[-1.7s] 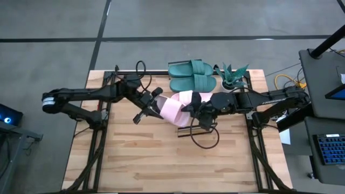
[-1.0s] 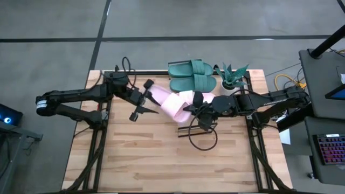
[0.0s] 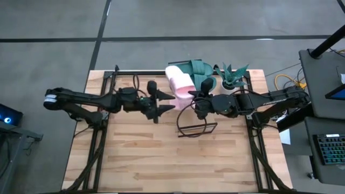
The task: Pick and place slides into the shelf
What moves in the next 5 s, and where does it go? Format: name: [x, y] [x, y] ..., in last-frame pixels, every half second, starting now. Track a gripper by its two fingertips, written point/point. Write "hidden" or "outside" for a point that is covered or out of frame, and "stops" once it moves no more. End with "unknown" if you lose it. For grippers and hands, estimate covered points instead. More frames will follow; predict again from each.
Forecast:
pink slide sandal: [181, 87] [179, 92] [177, 98] [170, 117] [168, 127] [169, 127] [171, 124] [173, 121] [178, 116] [185, 115] [191, 115]
robot's left gripper: [174, 98]/[174, 105] [181, 93]/[182, 100] [179, 98]/[179, 99] [150, 131]/[150, 132] [151, 135]/[151, 136] [154, 138]/[154, 138] [157, 135]/[157, 136] [163, 124]/[161, 129] [155, 117]/[151, 128] stops
robot's right gripper: [189, 94]/[189, 93] [188, 94]/[188, 94] [189, 96]/[189, 92] [198, 119]/[197, 114] [185, 121]/[184, 117] [179, 123]/[177, 119] [179, 127]/[178, 124] [178, 118]/[178, 118] [180, 111]/[180, 111] [187, 108]/[187, 108] [191, 111]/[191, 111]

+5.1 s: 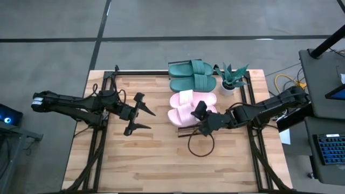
robot's left gripper: [155, 115]/[151, 126] [159, 116]/[155, 127] [166, 121]/[162, 131] [171, 129]/[169, 135] [173, 130]/[173, 130] [174, 126]/[174, 126] [174, 122]/[174, 122] [169, 127]/[169, 127] [150, 114]/[150, 114] [141, 103]/[141, 103] [135, 109]/[135, 109]
robot's right gripper: [192, 112]/[192, 112] [195, 112]/[194, 110] [196, 108]/[194, 102] [198, 103]/[197, 98] [199, 104]/[198, 99] [199, 104]/[198, 99] [199, 104]/[199, 99] [200, 104]/[199, 100] [203, 105]/[203, 101] [202, 108]/[201, 105] [208, 109]/[208, 107]

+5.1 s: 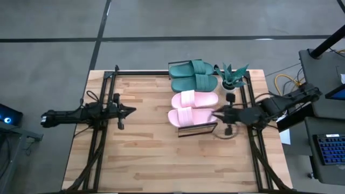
robot's right gripper: [210, 112]/[211, 111] [215, 130]/[214, 130] [218, 121]/[218, 120] [220, 124]/[219, 123] stops

